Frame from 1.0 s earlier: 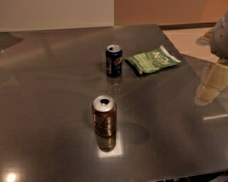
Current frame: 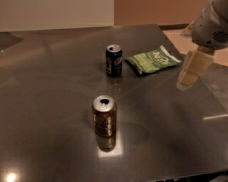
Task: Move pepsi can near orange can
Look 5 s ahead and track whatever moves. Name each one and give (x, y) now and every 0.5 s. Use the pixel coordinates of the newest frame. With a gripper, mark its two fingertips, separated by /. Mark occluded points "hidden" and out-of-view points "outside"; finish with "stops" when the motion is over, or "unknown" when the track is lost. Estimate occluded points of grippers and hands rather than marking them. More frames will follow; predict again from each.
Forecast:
blue Pepsi can: (114, 61) (114, 61) (114, 61) (114, 61) (114, 61) (114, 61) (113, 61) (112, 63) (110, 65) (114, 71) (117, 81)
robot gripper: (182, 88)/(182, 34) (156, 73)/(162, 28) (134, 67)/(143, 28) (119, 66)/(129, 32) (113, 69)/(124, 36) (111, 68)/(121, 38) (111, 65)/(117, 44) (111, 63)/(113, 51) (112, 66)/(113, 52) (117, 74)/(116, 57) (122, 83)/(117, 65)

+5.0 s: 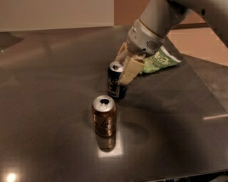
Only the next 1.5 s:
blue Pepsi can: (117, 81) (116, 85) (115, 88) (114, 91)
robot gripper: (122, 83)/(117, 65) (121, 87)/(115, 68) (120, 92)/(113, 72) (119, 95)/(112, 74)

